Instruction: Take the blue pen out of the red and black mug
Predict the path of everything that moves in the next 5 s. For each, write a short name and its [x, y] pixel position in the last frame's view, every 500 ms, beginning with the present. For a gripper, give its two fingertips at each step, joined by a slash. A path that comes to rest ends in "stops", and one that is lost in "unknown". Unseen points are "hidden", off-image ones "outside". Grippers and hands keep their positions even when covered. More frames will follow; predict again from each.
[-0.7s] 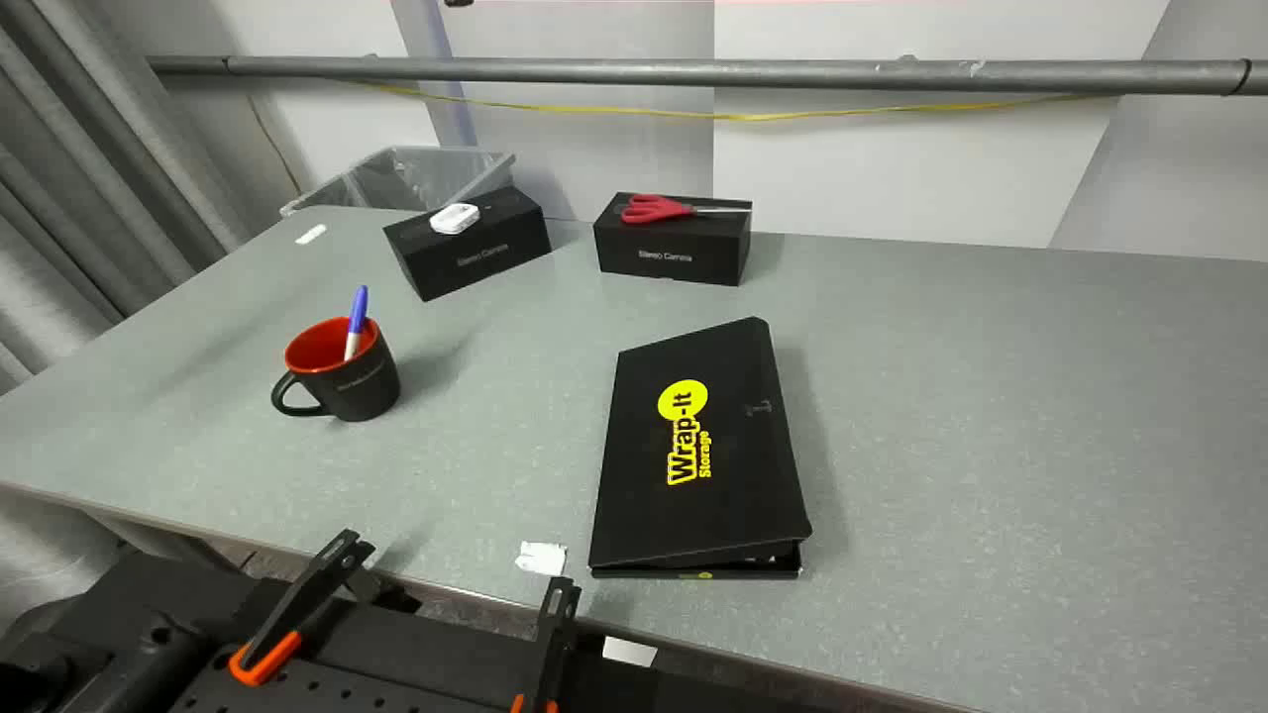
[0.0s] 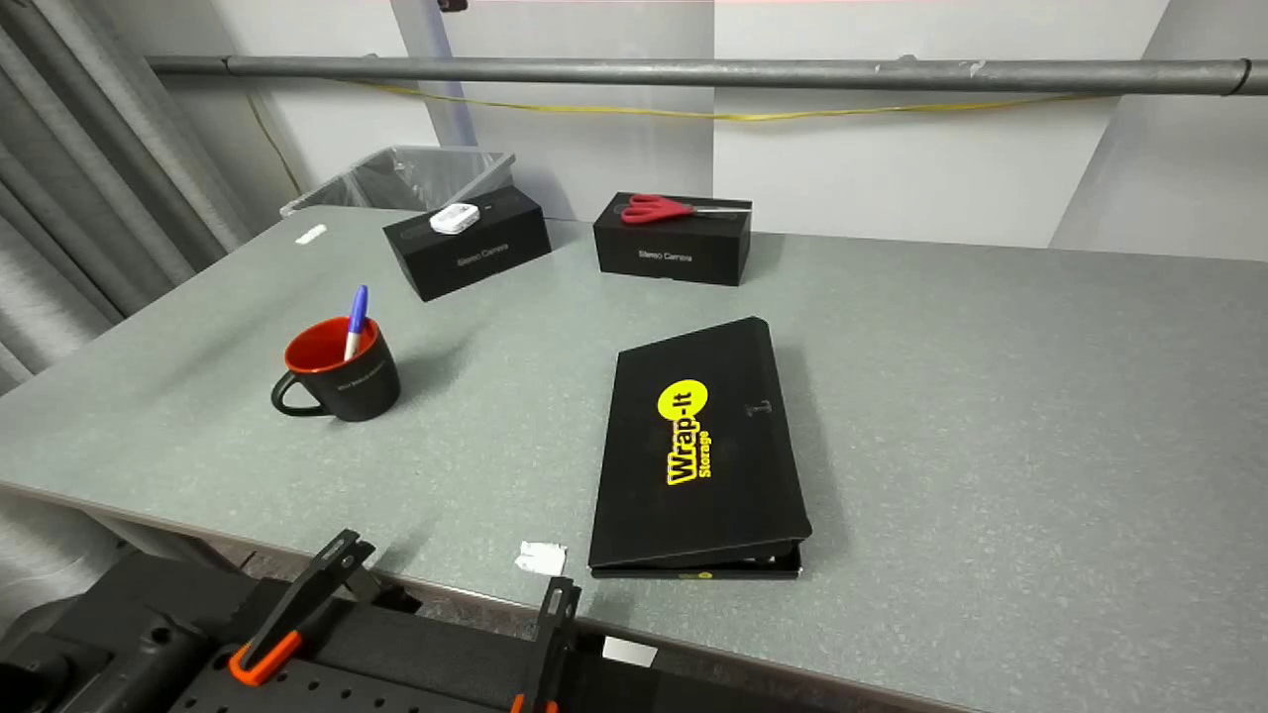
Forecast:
blue-capped marker pen: [351, 343] [351, 343] [351, 343] [351, 343] [351, 343] [351, 343] [351, 343] [349, 342] [346, 341] [345, 323] [361, 262]
black Robotiq gripper: outside outside outside [272, 204]/[398, 180] [281, 257]/[398, 232] [299, 284]/[406, 264] [309, 299]/[408, 284] [318, 304]/[391, 294] [328, 306]/[367, 301] [332, 288]/[355, 286] [344, 225]/[369, 223]

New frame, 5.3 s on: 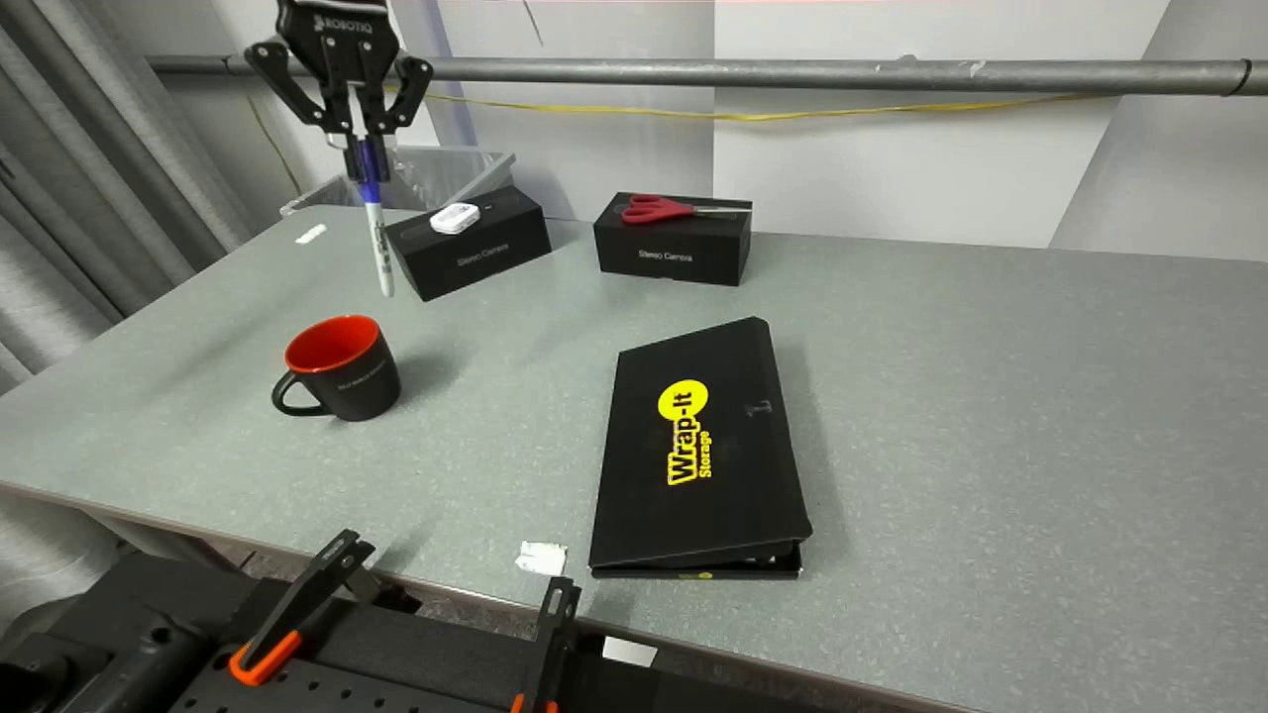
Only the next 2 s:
blue-capped marker pen: [376, 220] [457, 312] [498, 347] [519, 354] [535, 358]
black Robotiq gripper: [357, 180]/[382, 178] [441, 277]/[463, 273] [467, 308]/[499, 301] [463, 306]/[514, 295] [460, 305]/[525, 291]

